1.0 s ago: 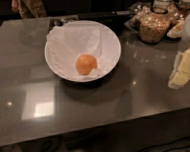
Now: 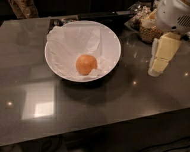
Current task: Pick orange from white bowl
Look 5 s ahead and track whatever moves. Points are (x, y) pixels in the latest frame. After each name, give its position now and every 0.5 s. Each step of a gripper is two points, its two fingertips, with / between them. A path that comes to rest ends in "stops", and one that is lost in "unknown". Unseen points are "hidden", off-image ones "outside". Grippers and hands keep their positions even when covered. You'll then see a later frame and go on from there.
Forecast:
robot gripper: (153, 74)/(143, 25) (144, 71)/(131, 23) (124, 68)/(116, 23) (99, 65)/(97, 23) (85, 63)/(89, 25) (82, 63)/(87, 29) (80, 64)/(87, 33) (80, 65)/(88, 36) (79, 67)/(88, 39) (81, 68)/(89, 42) (82, 69)/(90, 44)

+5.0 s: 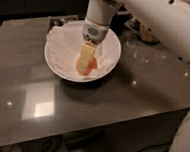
orange: (86, 65) (86, 65) (86, 65) (86, 65) (86, 65) (86, 64) (86, 64) (86, 63) (85, 61) (85, 60) (86, 61)
robot gripper: (82, 69)/(90, 44) (83, 69)/(91, 45) (84, 70)/(92, 47) (85, 70)/(92, 48) (84, 72)/(92, 51) (85, 74)/(91, 53) (85, 74)/(91, 54) (86, 74)/(91, 55) (86, 72)/(90, 54) (88, 75)/(91, 52) (92, 80)/(92, 50)

